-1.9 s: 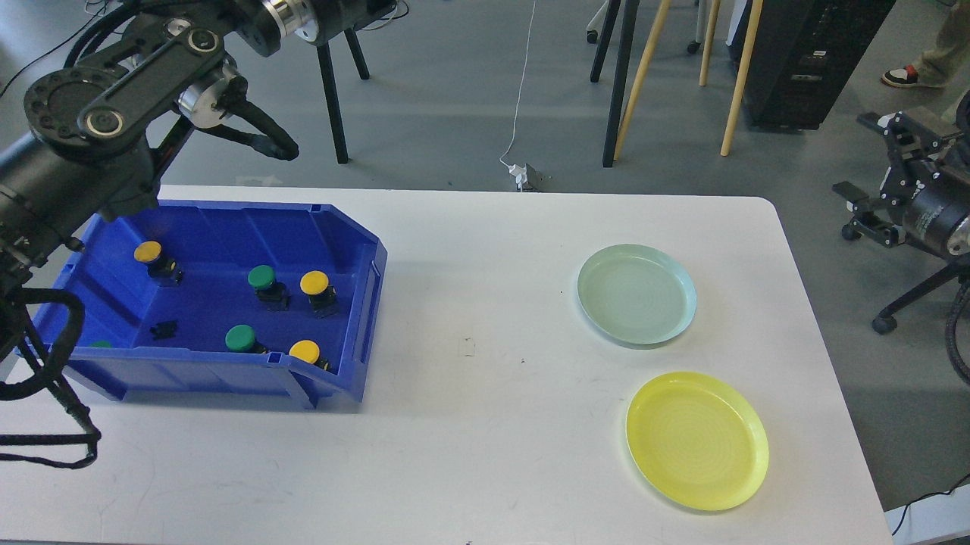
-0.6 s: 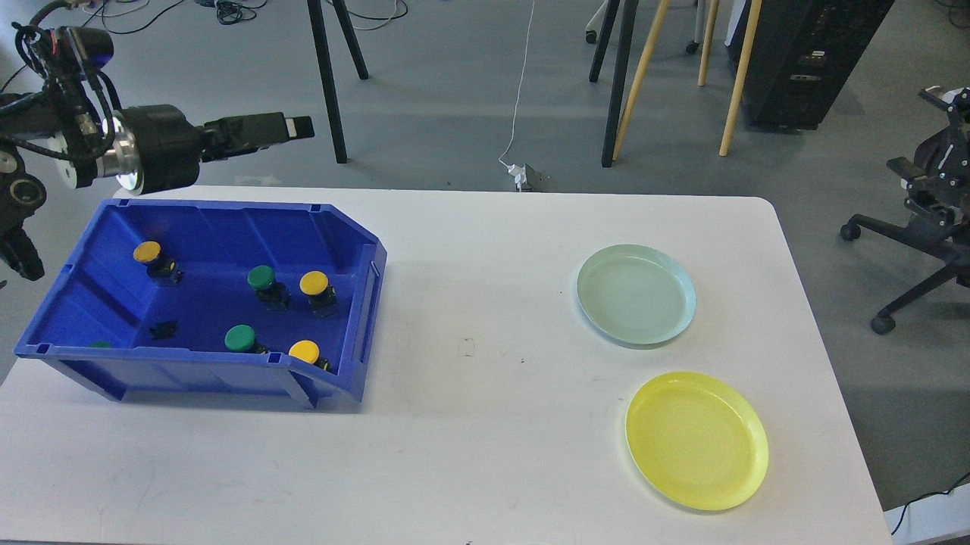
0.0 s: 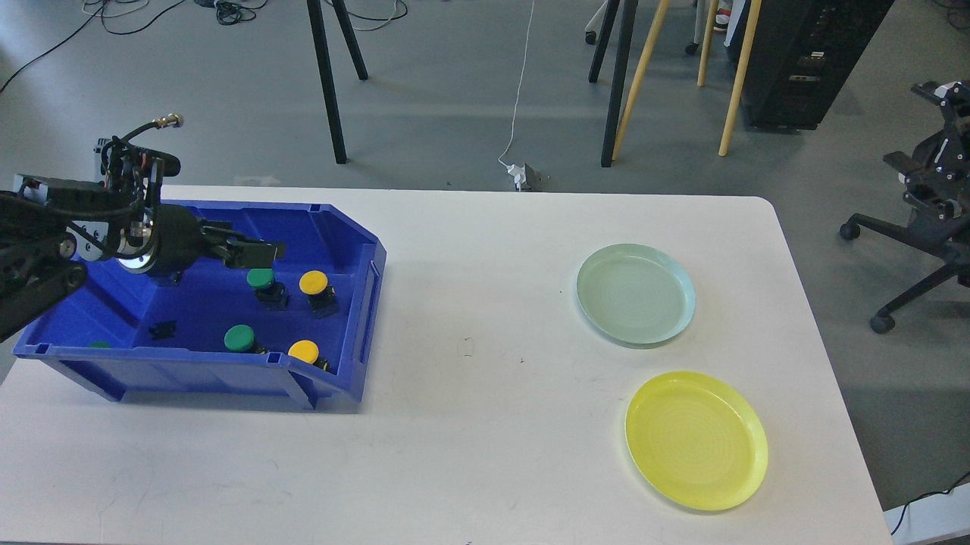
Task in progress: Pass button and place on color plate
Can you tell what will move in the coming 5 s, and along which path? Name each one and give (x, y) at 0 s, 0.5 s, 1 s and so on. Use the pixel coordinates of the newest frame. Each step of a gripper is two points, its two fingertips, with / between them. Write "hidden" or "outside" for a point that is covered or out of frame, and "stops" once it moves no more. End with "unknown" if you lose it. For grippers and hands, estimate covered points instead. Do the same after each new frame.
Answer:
green push button: (268, 288) (268, 288) (268, 288) (268, 286) (266, 286) (233, 278) (240, 157) (340, 35) (475, 2) (526, 4) (540, 3)
robot's left gripper: (274, 251)/(222, 234) (273, 265)/(221, 250) (279, 280)/(229, 265) (270, 285)/(232, 275) (258, 284)/(239, 280) (233, 276)/(214, 271) (186, 200)/(167, 197) outside outside outside outside
robot's right gripper: (919, 86)/(891, 152) (904, 98)/(881, 162) (886, 105)/(867, 168) (880, 108)/(862, 171) (879, 108)/(863, 170) (856, 114)/(842, 174) (823, 99)/(810, 159) (727, 23)/(700, 96) (614, 8)/(576, 93) outside/(578, 74) outside/(581, 65)

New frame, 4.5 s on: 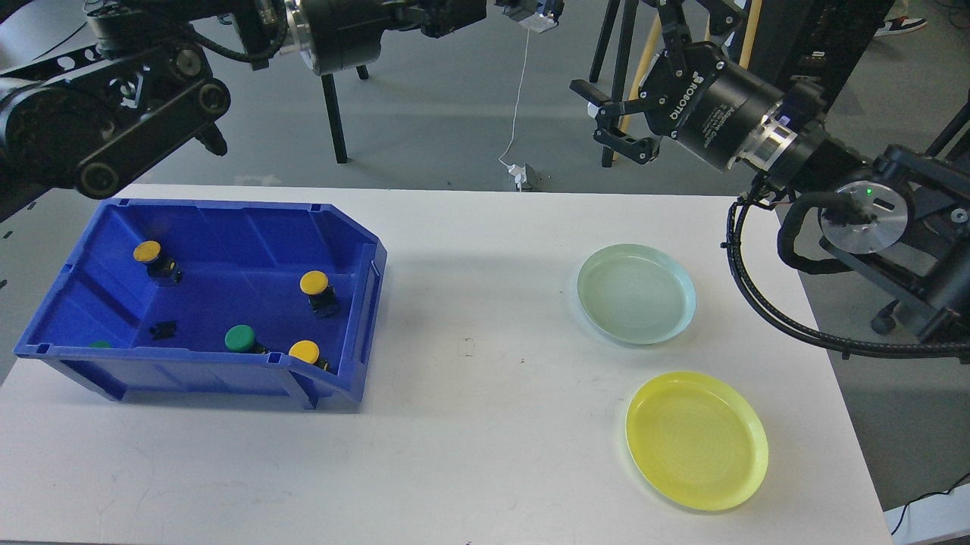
green push button: (526, 5) (540, 3) (554, 2) (564, 2) hidden hidden hidden hidden (661, 21) (698, 197) (664, 245)
robot's right gripper: outside/(579, 74) outside/(581, 64) outside/(567, 44) outside/(548, 25) outside/(548, 13) outside outside outside outside (742, 206)/(738, 217) (683, 256)/(680, 278)

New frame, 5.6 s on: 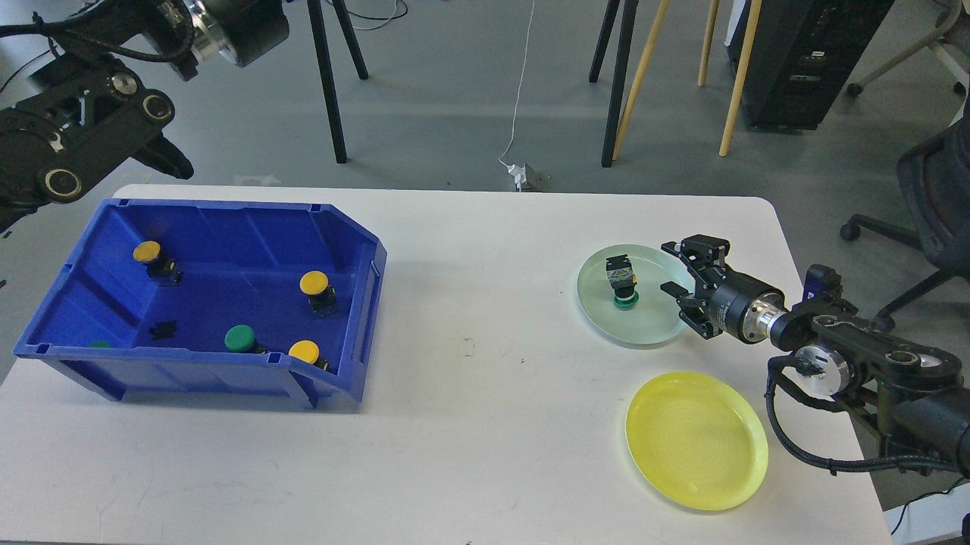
green push button: (621, 282) (597, 286) stops
yellow push button: (318, 292) (318, 292) (318, 292) (318, 292) (318, 292) (313, 291) (275, 282) (237, 273) (247, 121) (414, 20) (501, 12)
robot's left gripper: outside (273, 108)/(232, 116) (243, 282)/(193, 261) (313, 288)/(267, 266) (329, 295)/(283, 275) (333, 291)/(301, 277) (320, 288)/(306, 282) (238, 267)/(222, 261) (218, 124)/(200, 117) (427, 10)/(410, 4) outside/(491, 3)
robot's right gripper: (665, 246)/(664, 285) (763, 171)/(752, 217) (842, 140)/(828, 189) (856, 143)/(843, 193) (849, 147)/(837, 196) (848, 148)/(836, 197) (847, 148)/(836, 197) (816, 157)/(807, 205) (748, 136)/(739, 185) (670, 84)/(657, 139) (669, 55)/(648, 115)

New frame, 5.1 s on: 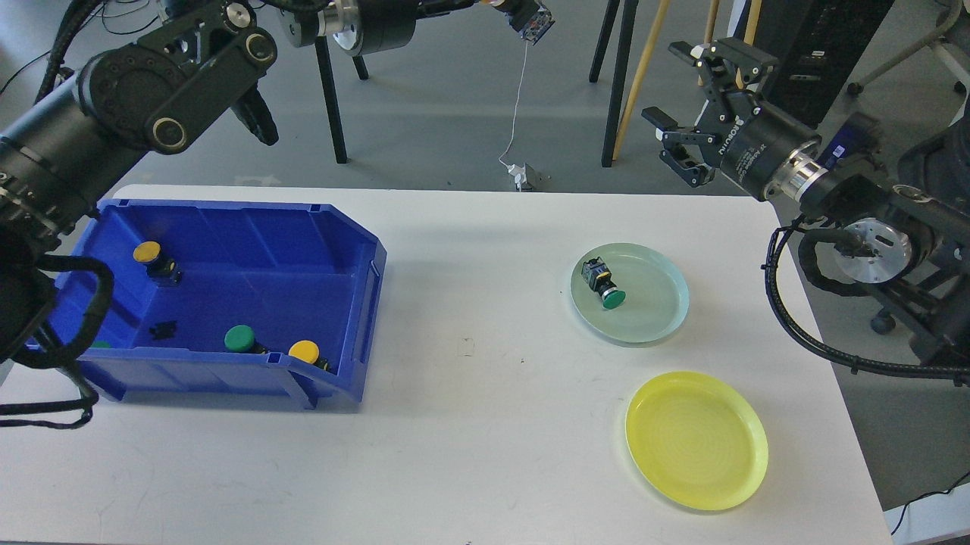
yellow push button: (520, 11) (599, 0) hidden hidden hidden hidden hidden (695, 48) (726, 293) (731, 417) (702, 427)
robot's right gripper: (671, 44)/(645, 105) (652, 1)/(616, 65) outside/(618, 24) outside outside outside outside (706, 3)/(695, 21) (730, 281)/(729, 295) (757, 408)/(763, 439) (735, 385)/(745, 444)

